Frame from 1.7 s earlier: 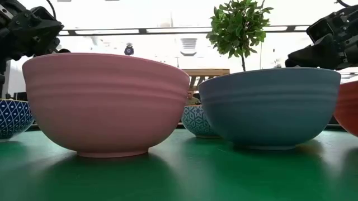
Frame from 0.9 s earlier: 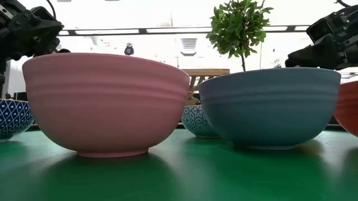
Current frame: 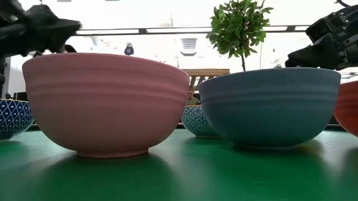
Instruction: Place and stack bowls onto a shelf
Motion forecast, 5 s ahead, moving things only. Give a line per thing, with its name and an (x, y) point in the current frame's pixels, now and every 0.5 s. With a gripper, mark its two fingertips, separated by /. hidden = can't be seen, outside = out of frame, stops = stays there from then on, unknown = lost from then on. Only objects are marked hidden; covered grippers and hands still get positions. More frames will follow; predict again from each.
robot's left gripper: (81, 26)/(81, 26) (91, 39)/(91, 39) (90, 39)/(90, 39) (102, 13)/(102, 13) (71, 16)/(71, 16) outside outside outside outside outside outside
robot's right gripper: (287, 74)/(287, 74) (285, 70)/(285, 70) (275, 42)/(275, 42) (260, 37)/(260, 37) (252, 32)/(252, 32) (251, 16)/(251, 16) (251, 14)/(251, 14) (252, 17)/(252, 17) (253, 26)/(253, 26) (256, 39)/(256, 39) (256, 39)/(256, 39)

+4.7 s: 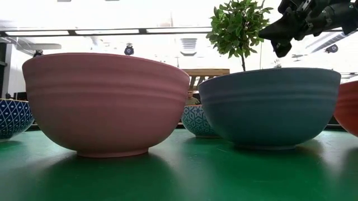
green ribbed bowl: hidden hidden hidden (143, 27) (134, 50) (129, 61) stops
robot's left gripper: outside outside outside (138, 18)/(138, 18) (133, 48)/(133, 48) (130, 51)/(130, 51) (129, 50)/(130, 48) outside outside outside outside
robot's right gripper: (256, 39)/(256, 39) (255, 39)/(255, 39) (256, 41)/(256, 41) (256, 45)/(256, 45) (258, 49)/(258, 50) (258, 50)/(258, 50) (258, 49)/(258, 50) (259, 33)/(259, 33) (259, 23)/(259, 23) (241, 32)/(240, 32) (219, 30)/(219, 30)

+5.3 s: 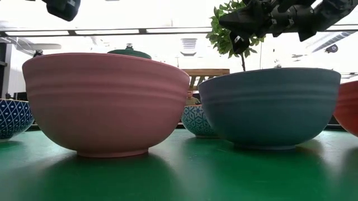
robot's left gripper: outside (95, 7)/outside (98, 8)/(94, 3) (93, 9)/(88, 6) (87, 5)/(81, 1) stops
robot's right gripper: (216, 27)/(216, 27) (216, 7)/(216, 7) (214, 16)/(214, 16) (203, 16)/(203, 16) (216, 52)/(216, 52) (206, 63)/(206, 63) (186, 58)/(187, 64) (183, 80)/(184, 84) (190, 88)/(190, 88) (187, 103)/(191, 105) (187, 133)/(191, 132)

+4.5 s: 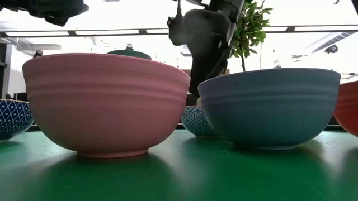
teal patterned bowl: (208, 121) (208, 121) (197, 90) (192, 73) (190, 66) (188, 60) (184, 62) stops
blue ribbed bowl: (270, 108) (276, 108) stops
robot's left gripper: (87, 6)/(82, 2) (87, 7)/(82, 2) (87, 6)/(82, 1) (88, 5)/(82, 1) (88, 5)/(82, 1) (88, 5)/(82, 1) (88, 3)/outside (88, 2)/outside (88, 2)/outside (88, 2)/outside (92, 15)/(87, 6)
robot's right gripper: (187, 103)/(191, 105) (187, 133)/(191, 132) (185, 108)/(185, 109) (157, 16)/(157, 16) (177, 47)/(177, 47) (181, 61)/(182, 61) (176, 58)/(178, 58) (172, 48)/(175, 49) (182, 62)/(182, 62) (181, 68)/(181, 68) (190, 50)/(190, 50)

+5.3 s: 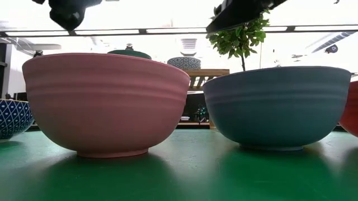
pink ribbed bowl: (106, 104) (106, 104) (106, 104) (106, 104) (106, 104) (99, 98) (85, 61) (138, 0) (140, 8) (130, 39) (130, 48)
robot's left gripper: (98, 1)/outside (75, 10)/outside (85, 22)/outside (72, 61)/(46, 42) (71, 87)/(25, 73) (62, 98)/(43, 94) (36, 19)/(36, 19) outside outside (132, 33)/(132, 33) (132, 41)/(132, 41)
robot's right gripper: (202, 38)/(202, 38) (217, 5)/(217, 5) outside outside outside outside outside outside outside outside outside

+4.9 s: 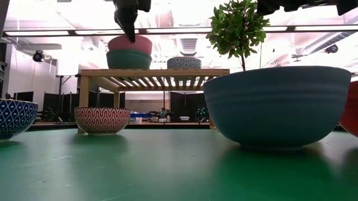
robot's left gripper: (132, 41)/(132, 41) (127, 40)/(128, 39) (132, 20)/(134, 17) outside (133, 11)/(135, 9) (139, 28)/(142, 26) (140, 38)/(143, 37) (142, 44)/(145, 44) (141, 45)/(144, 44) (138, 23)/(138, 19) (117, 70)/(115, 68)

